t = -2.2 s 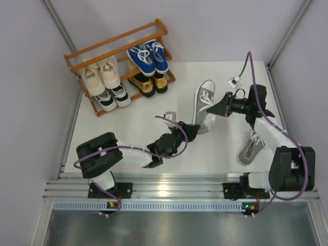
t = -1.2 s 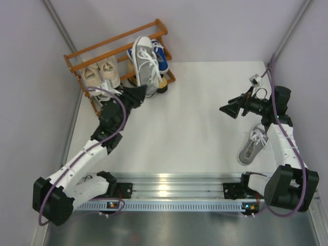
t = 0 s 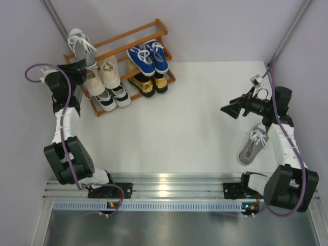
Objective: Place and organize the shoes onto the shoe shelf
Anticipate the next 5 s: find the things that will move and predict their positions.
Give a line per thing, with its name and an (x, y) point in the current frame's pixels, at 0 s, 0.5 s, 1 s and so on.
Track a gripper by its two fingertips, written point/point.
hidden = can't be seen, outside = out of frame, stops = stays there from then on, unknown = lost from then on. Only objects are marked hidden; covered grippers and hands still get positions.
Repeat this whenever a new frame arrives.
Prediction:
grey sneaker with white laces: (83, 49) (78, 52) stops
grey sneaker with white laces: (254, 143) (254, 143) (254, 143) (254, 143) (254, 143) (254, 143) (254, 143) (254, 143) (253, 141) (226, 133) (204, 139)
left gripper: (86, 59)/(86, 65) (81, 62)/(83, 68) (78, 62)/(82, 72) (76, 61)/(84, 74) (88, 72)/(93, 85) (113, 94)/(109, 105) (139, 124)/(135, 128) (142, 128)/(137, 132) (145, 130)/(140, 133) (176, 141)/(172, 143) (194, 135)/(191, 138)
right gripper: (229, 101)/(220, 109) (230, 101)/(221, 109) (231, 101)/(221, 108) (231, 101)/(222, 108) (235, 100)/(225, 109) (246, 98)/(233, 110) (260, 114)/(259, 130) (252, 129)/(252, 140) (254, 131)/(253, 135) (225, 126)/(224, 130) (201, 132)/(201, 137)

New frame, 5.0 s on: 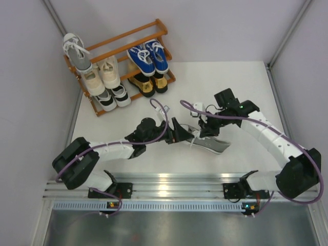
grey sneaker with white laces: (204, 139) (200, 139) (189, 137) (180, 135) (180, 134) (178, 130) (177, 128) (176, 125) (170, 111) (160, 94) (129, 62)
left gripper: (194, 135)/(191, 138) (188, 135)/(185, 138) (176, 135)/(173, 138) (168, 135)/(165, 137) (167, 134)/(165, 136) (167, 130)/(164, 133) (167, 128)/(164, 131) (163, 127)/(161, 131) (143, 123)/(139, 134) (126, 122)/(122, 138) (124, 127)/(121, 143)
right gripper: (200, 132)/(200, 137) (201, 132)/(200, 140) (207, 132)/(205, 149) (207, 133)/(206, 154) (199, 130)/(198, 151) (197, 127)/(195, 144) (195, 128)/(193, 142) (193, 128)/(191, 138) (188, 114)/(186, 125) (178, 98)/(176, 109) (143, 73)/(141, 82)

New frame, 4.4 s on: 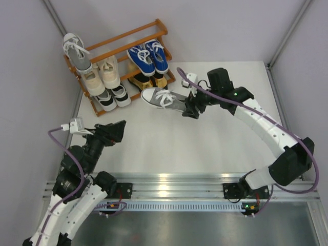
grey sneaker with white laces: (166, 100) (135, 68) (110, 47) (110, 43) (113, 39) (114, 44) (116, 49) (116, 50) (116, 50) (120, 54) (145, 95)
left gripper: (126, 121)/(122, 137) (124, 126)/(121, 142) (124, 130)/(121, 145) (125, 131)/(121, 146) (125, 131)/(121, 146) (125, 131)/(122, 146) (125, 132)/(122, 146) (128, 129)/(124, 145) (148, 106)/(145, 122) (138, 78)/(141, 90) (127, 72)/(137, 80)
right gripper: (184, 103)/(182, 114) (150, 78)/(148, 88) (122, 62)/(120, 70) (119, 60)/(118, 67) (122, 56)/(121, 63) (122, 56)/(120, 63) (122, 55)/(118, 63) (121, 55)/(117, 63) (121, 55)/(117, 63) (120, 53)/(116, 60) (123, 49)/(115, 54)

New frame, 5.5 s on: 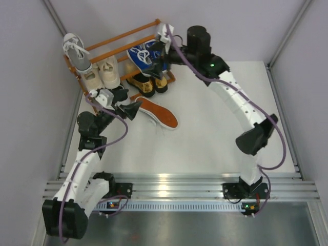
grey sneaker with white laces: (156, 113) (157, 112) (157, 112) (157, 111) (163, 118) (175, 136) (184, 135) (187, 130) (188, 121) (189, 108) (189, 104)
left gripper: (141, 101)/(133, 118) (142, 100)/(146, 123) (153, 99)/(156, 122) (158, 98)/(159, 114) (163, 109)/(163, 119) (170, 134)/(168, 138) (178, 136)/(177, 139) (180, 133)/(179, 136) (180, 130)/(181, 135) (178, 127)/(184, 135) (178, 127)/(188, 134)
right gripper: (150, 46)/(143, 71) (193, 99)/(190, 119) (207, 111)/(205, 130) (206, 116)/(206, 134) (206, 118)/(207, 137) (204, 120)/(206, 138) (197, 119)/(196, 133) (192, 117)/(190, 126) (190, 109)/(188, 115) (193, 97)/(190, 102) (194, 93)/(191, 97)

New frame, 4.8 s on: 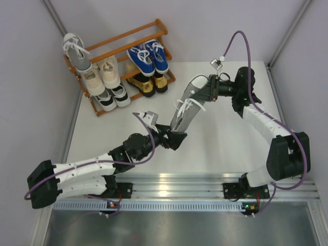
grey sneaker with white laces: (189, 104) (189, 104) (188, 102) (186, 102) (185, 104) (173, 97) (160, 90) (139, 74) (118, 58) (96, 42) (95, 43)
left gripper: (178, 127)/(187, 134) (178, 127)/(189, 133) (177, 126)/(185, 130) (176, 125)/(181, 127) (173, 124)/(176, 127) (164, 119)/(167, 122) (155, 114)/(157, 117) (139, 95)/(141, 97) (122, 74)/(126, 76) (106, 54)/(110, 56) (104, 54)/(108, 55)
right gripper: (194, 93)/(191, 97) (194, 93)/(191, 97) (193, 92)/(191, 97) (192, 92)/(189, 97) (190, 94)/(187, 99) (197, 97)/(195, 103) (204, 100)/(203, 107) (208, 103)/(207, 109) (212, 105)/(211, 112) (216, 108)/(214, 114) (217, 108)/(215, 114)

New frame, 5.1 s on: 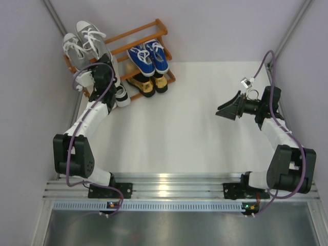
left gripper: (104, 54)/(108, 55) (103, 50)/(107, 52) (105, 51)/(109, 53) (107, 52)/(111, 53) (104, 50)/(109, 53) (104, 46)/(112, 61) (106, 52)/(114, 67) (105, 58)/(112, 74) (81, 70)/(93, 84) (87, 91)/(96, 107) (116, 117)/(116, 135)
right gripper: (217, 108)/(215, 114) (218, 108)/(216, 114) (218, 108)/(216, 114) (218, 108)/(216, 114) (218, 108)/(216, 114) (218, 108)/(216, 114) (218, 108)/(217, 114) (218, 110)/(217, 116) (219, 110)/(217, 118) (228, 108)/(229, 118) (243, 105)/(248, 117)

